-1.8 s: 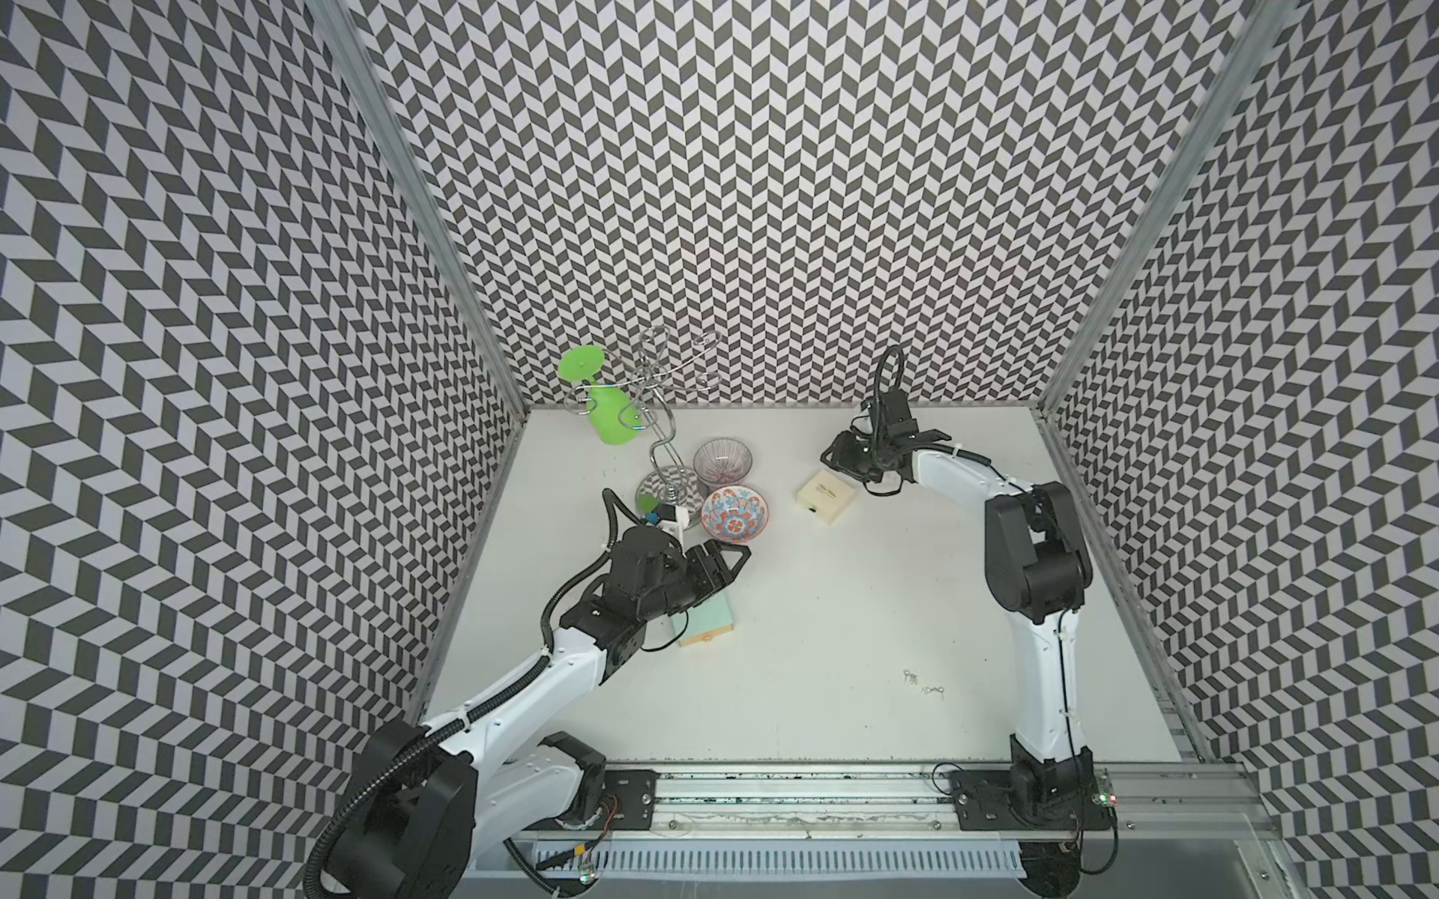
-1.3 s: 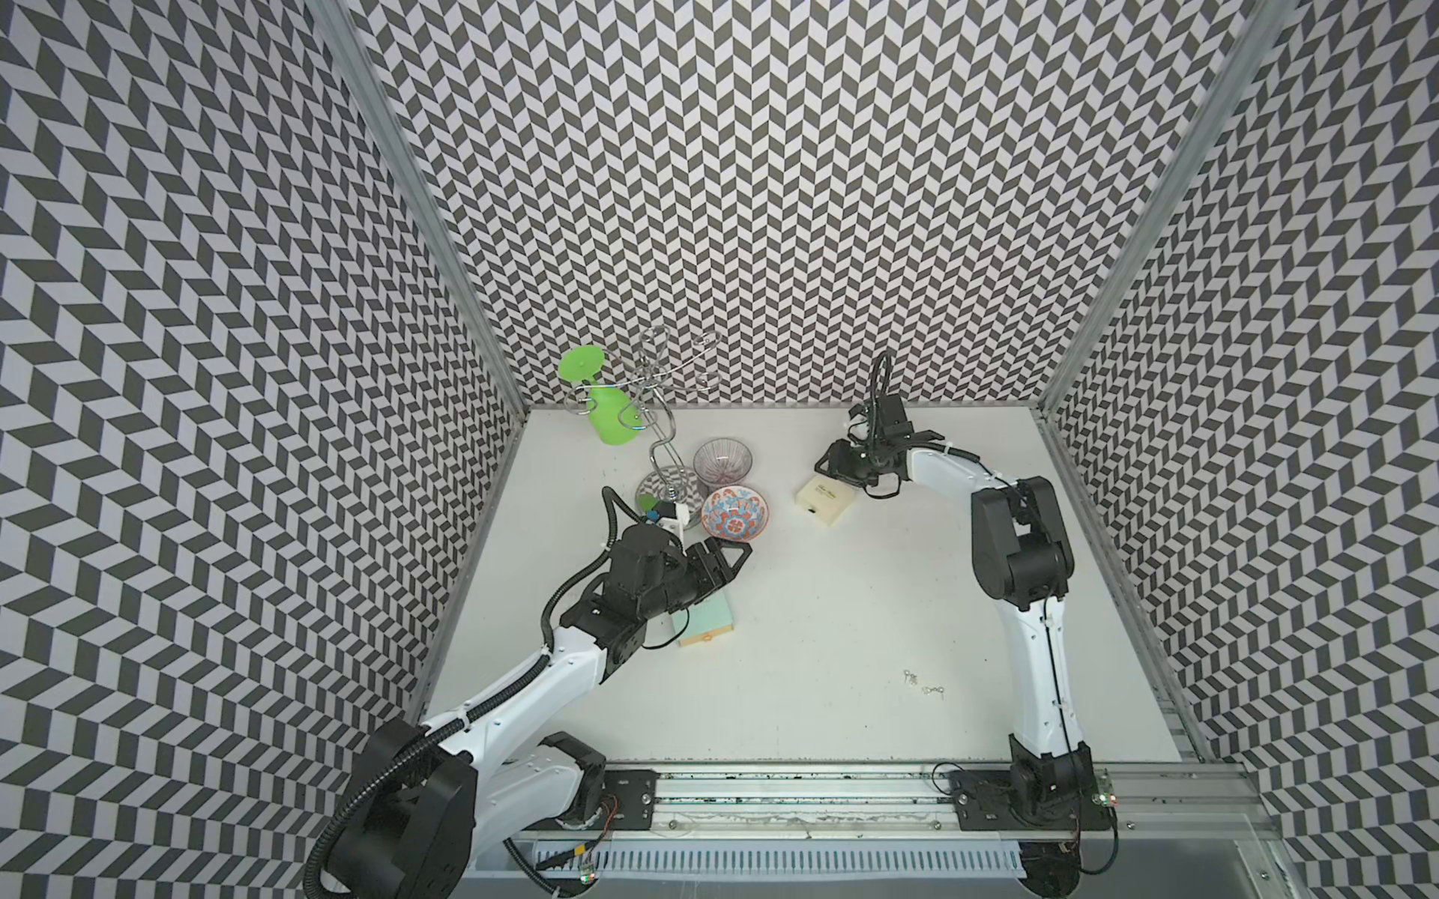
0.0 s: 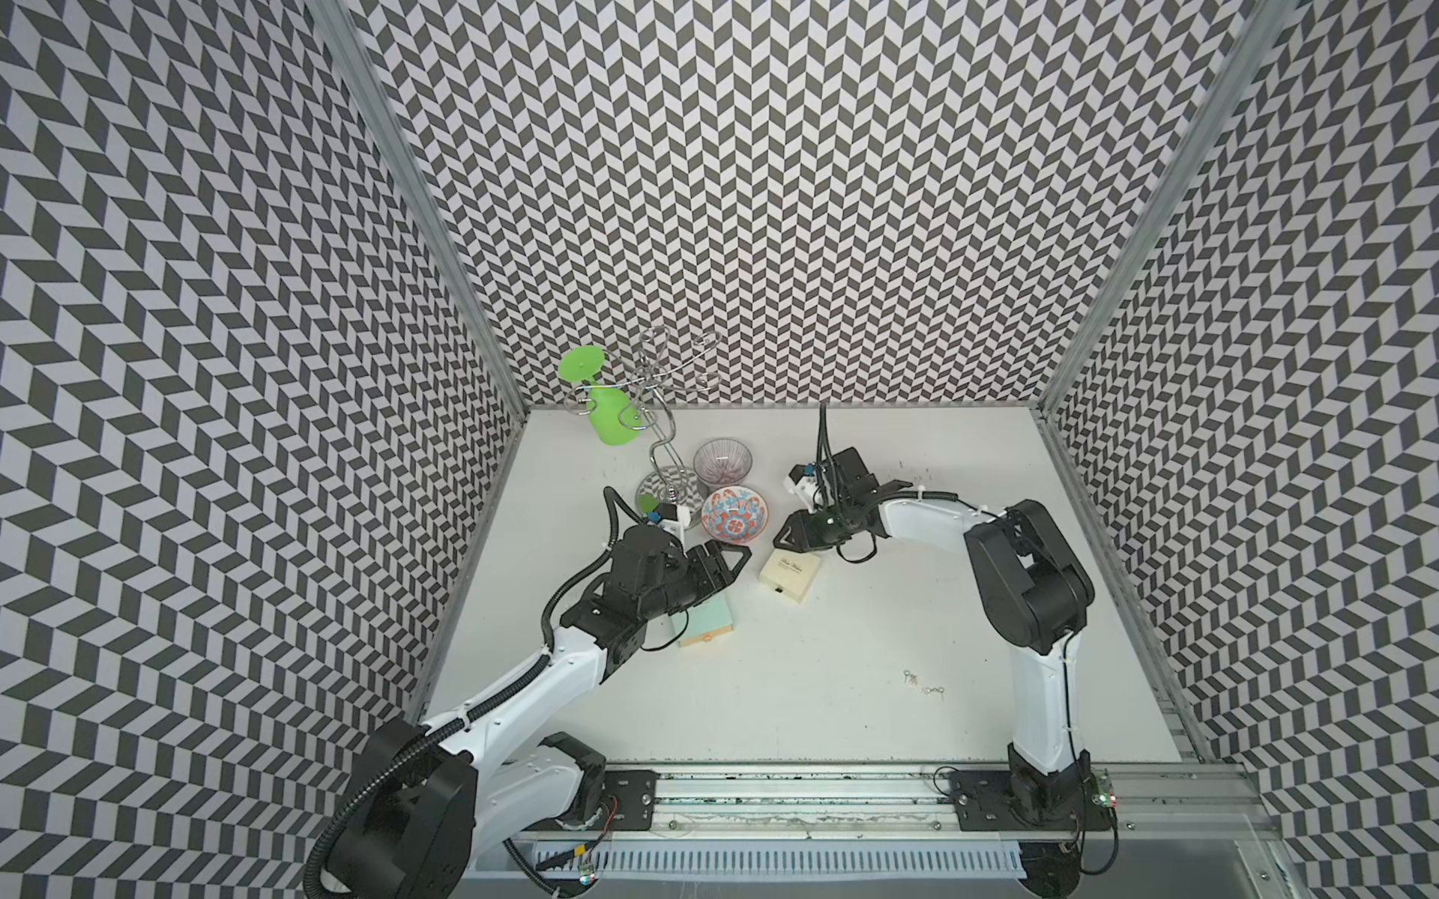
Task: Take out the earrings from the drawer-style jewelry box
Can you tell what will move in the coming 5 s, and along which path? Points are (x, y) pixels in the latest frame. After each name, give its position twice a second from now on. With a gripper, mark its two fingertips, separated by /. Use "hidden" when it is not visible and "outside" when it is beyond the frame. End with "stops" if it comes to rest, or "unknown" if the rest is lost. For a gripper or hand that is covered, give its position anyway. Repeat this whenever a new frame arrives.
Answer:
cream drawer-style jewelry box: (791, 571) (791, 594) (791, 600) (791, 600) (791, 600) (798, 601) (806, 602) stops
robot's left gripper: (727, 567)/(750, 552) (734, 577)/(756, 564) (749, 577)/(774, 567) (768, 592)/(795, 586) (761, 579)/(791, 572) (764, 597)/(793, 592) (781, 615)/(806, 606) (791, 624)/(811, 613) stops
robot's right gripper: (775, 543)/(785, 542) (779, 568)/(793, 565) (832, 570)/(850, 571) (843, 622)/(862, 623) (840, 640)/(860, 640) (828, 652)/(853, 650) (835, 656)/(855, 655) (825, 648)/(840, 649) (815, 641)/(827, 643) (812, 635)/(821, 637) (814, 629)/(818, 631)

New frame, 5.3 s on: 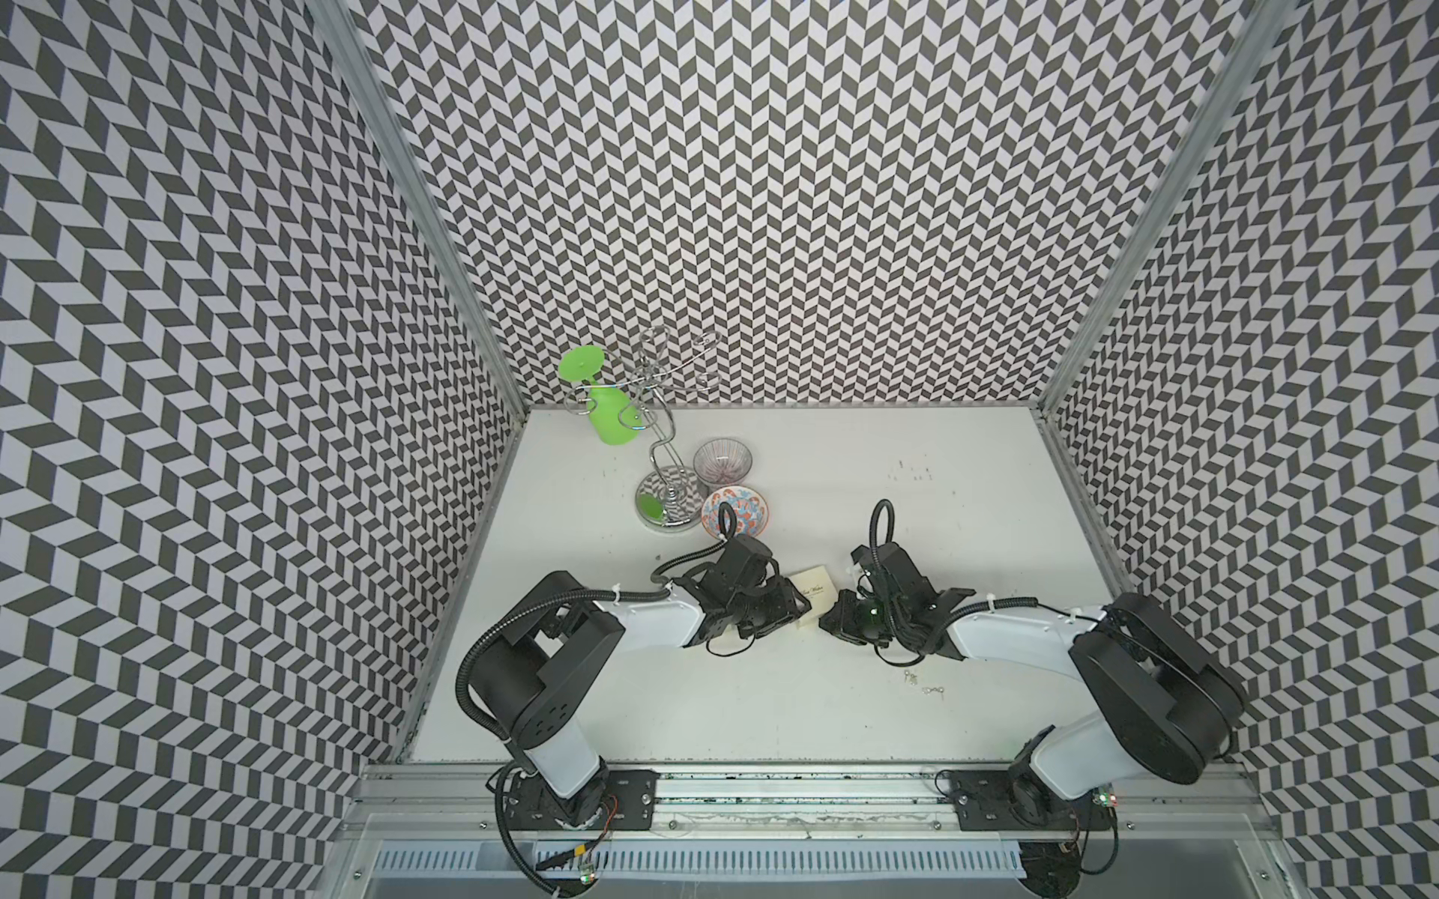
robot's right gripper: (820, 623)/(821, 623) (818, 608)/(818, 608) (819, 612)/(819, 612) (828, 627)/(829, 627) (833, 642)/(834, 642) (835, 647)/(835, 647) (838, 645)/(853, 650) (823, 595)/(833, 597) (821, 618)/(829, 622) stops

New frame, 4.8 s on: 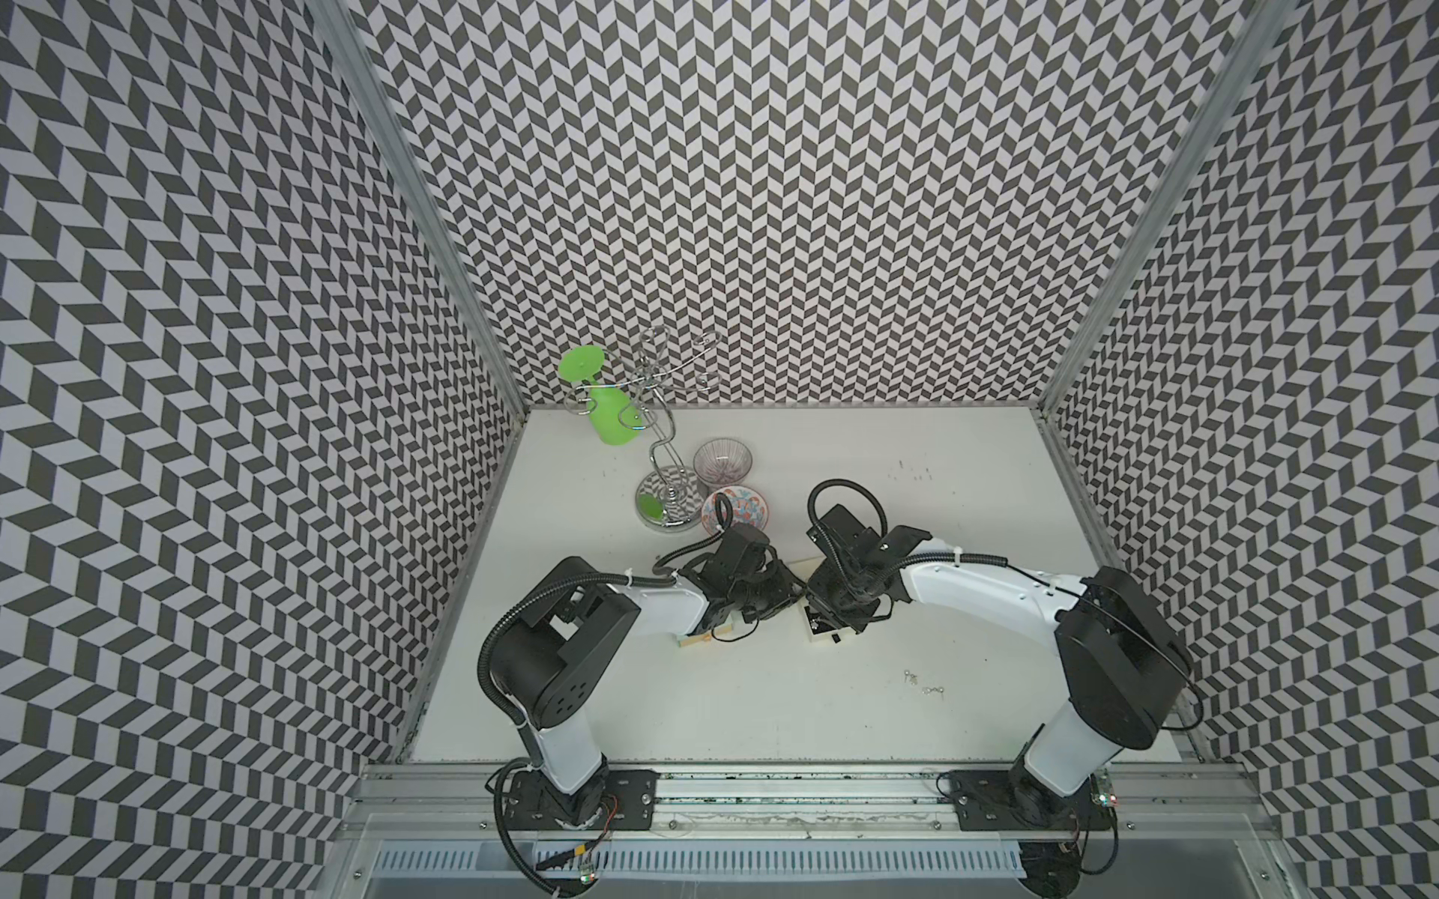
robot's right gripper: (812, 610)/(819, 617) (815, 621)/(822, 628) (816, 616)/(823, 624) (814, 620)/(821, 627) (818, 620)/(821, 624) (818, 608)/(820, 611) (832, 597)/(834, 600) (900, 617)/(904, 619) (903, 610)/(906, 611) (901, 614)/(909, 618) (864, 590)/(878, 592)

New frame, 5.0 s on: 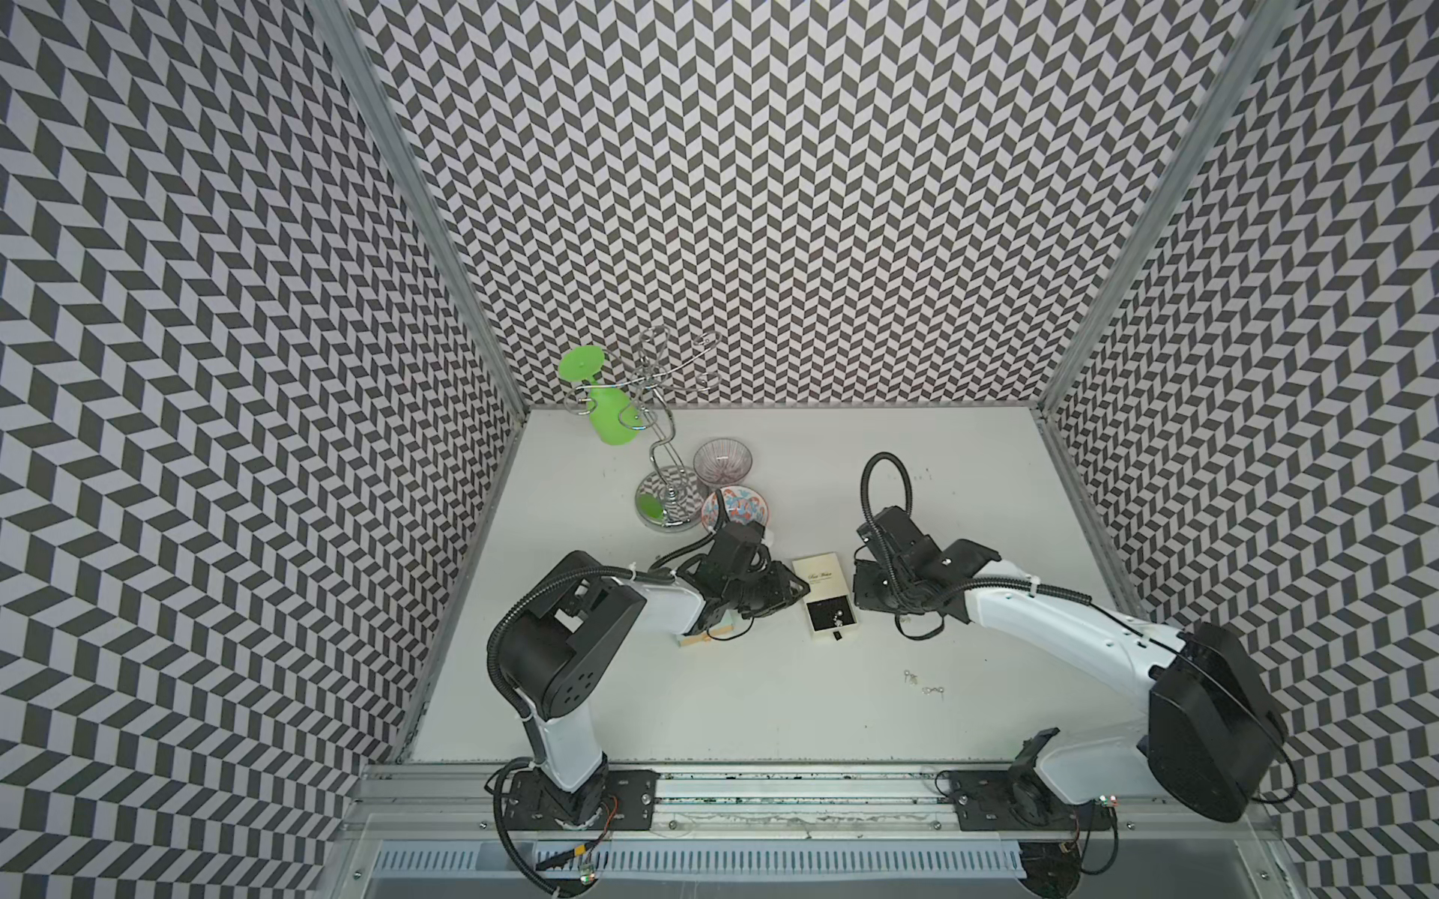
robot's left gripper: (799, 594)/(810, 590) (799, 594)/(810, 590) (800, 596)/(811, 591) (801, 596)/(812, 591) (801, 596)/(812, 592) (802, 597)/(813, 593) (803, 598)/(813, 593) (801, 601)/(816, 595) (801, 587)/(824, 578) (789, 569)/(815, 560) (787, 562)/(806, 557)
robot's right gripper: (858, 590)/(872, 592) (840, 614)/(850, 617) (836, 613)/(846, 616) (838, 613)/(845, 615) (839, 608)/(843, 609) (838, 604)/(841, 605) (846, 601)/(849, 602) (925, 627)/(930, 628) (930, 627)/(935, 628) (911, 604)/(925, 608) (880, 666)/(894, 666)

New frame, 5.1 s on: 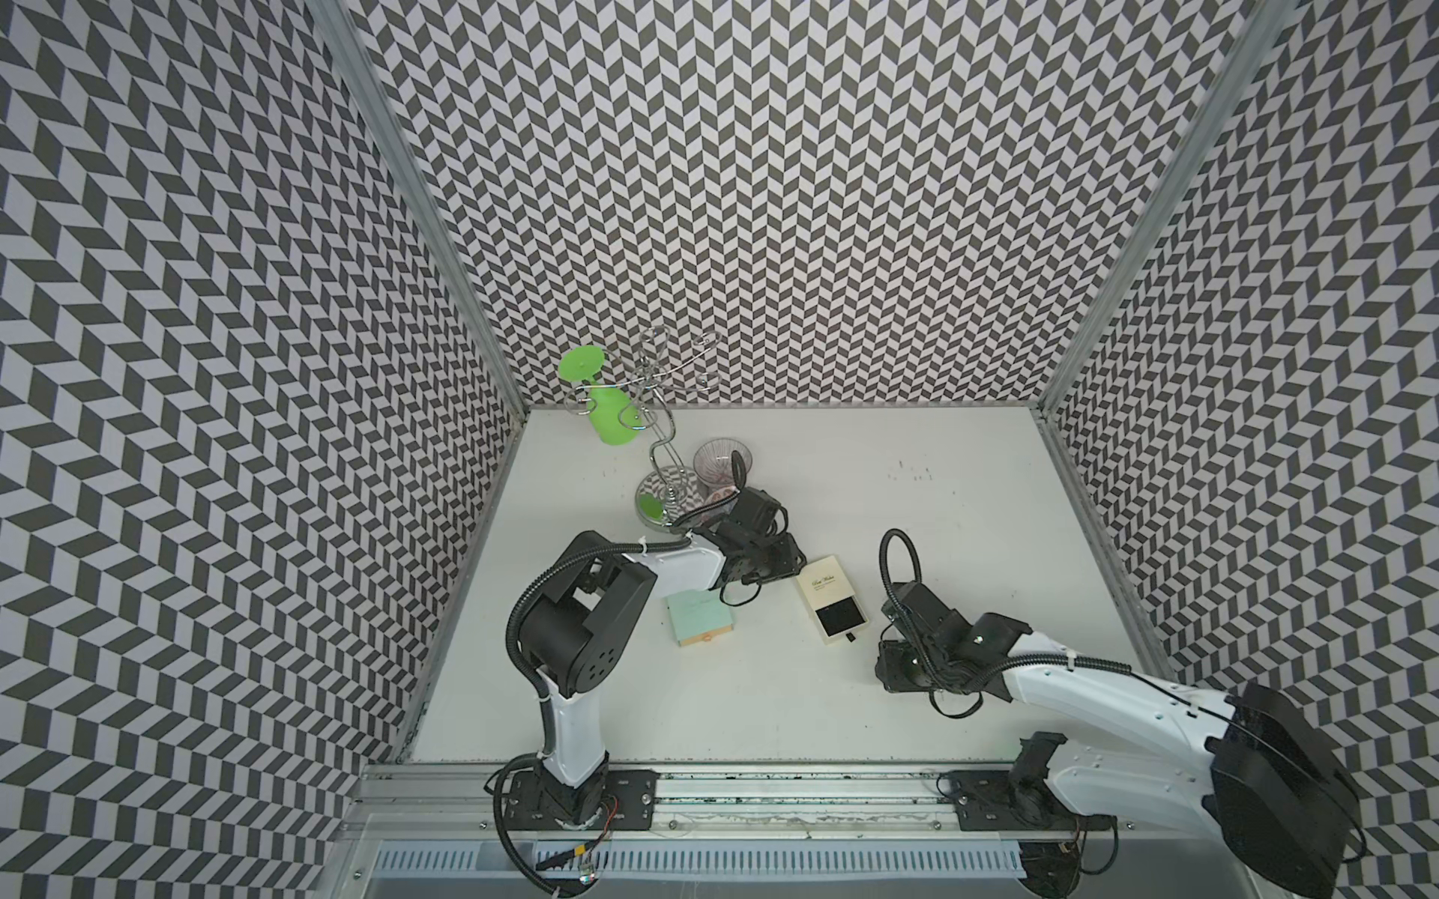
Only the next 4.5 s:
robot's left gripper: (789, 566)/(806, 561) (794, 569)/(811, 565) (796, 569)/(813, 565) (799, 570)/(816, 566) (776, 563)/(801, 558) (647, 548)/(695, 524) (565, 583)/(616, 547) (531, 562)/(587, 537) (557, 531)/(614, 518) (558, 521)/(614, 510)
robot's right gripper: (877, 672)/(890, 671) (852, 654)/(861, 654) (837, 633)/(844, 632) (826, 622)/(833, 621) (839, 597)/(866, 595) (879, 533)/(938, 543) (963, 513)/(1019, 541) (968, 516)/(1026, 533) (958, 518)/(1017, 525) (958, 505)/(1015, 512)

